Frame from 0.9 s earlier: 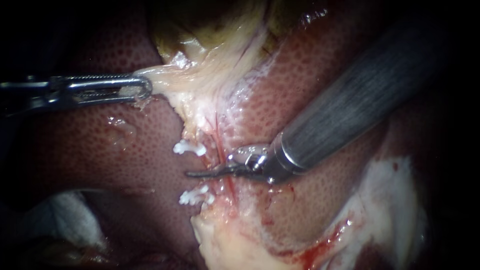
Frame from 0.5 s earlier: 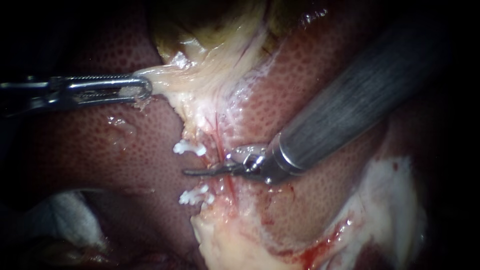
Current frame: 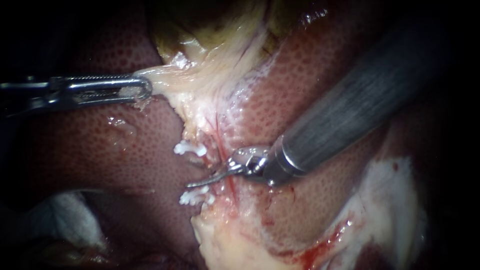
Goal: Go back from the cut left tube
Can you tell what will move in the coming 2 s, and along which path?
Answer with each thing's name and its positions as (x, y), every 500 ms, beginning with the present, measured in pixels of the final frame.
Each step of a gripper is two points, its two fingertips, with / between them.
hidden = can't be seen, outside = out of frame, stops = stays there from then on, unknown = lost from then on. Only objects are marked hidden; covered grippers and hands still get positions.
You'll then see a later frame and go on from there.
green gallbladder with pale neck: (211, 51) (211, 51) (218, 49) (224, 48) (227, 46)
white surgical clip: (190, 148) (190, 148) (199, 148) (209, 149) (215, 149)
left gripper: (151, 89)/(148, 81) (151, 89)/(148, 81) (177, 99)/(173, 92) (202, 110)/(198, 103) (217, 116)/(213, 110)
right gripper: (186, 186)/(191, 163) (229, 196)/(227, 167) (256, 187)/(252, 156) (282, 178)/(277, 145) (298, 173)/(293, 138)

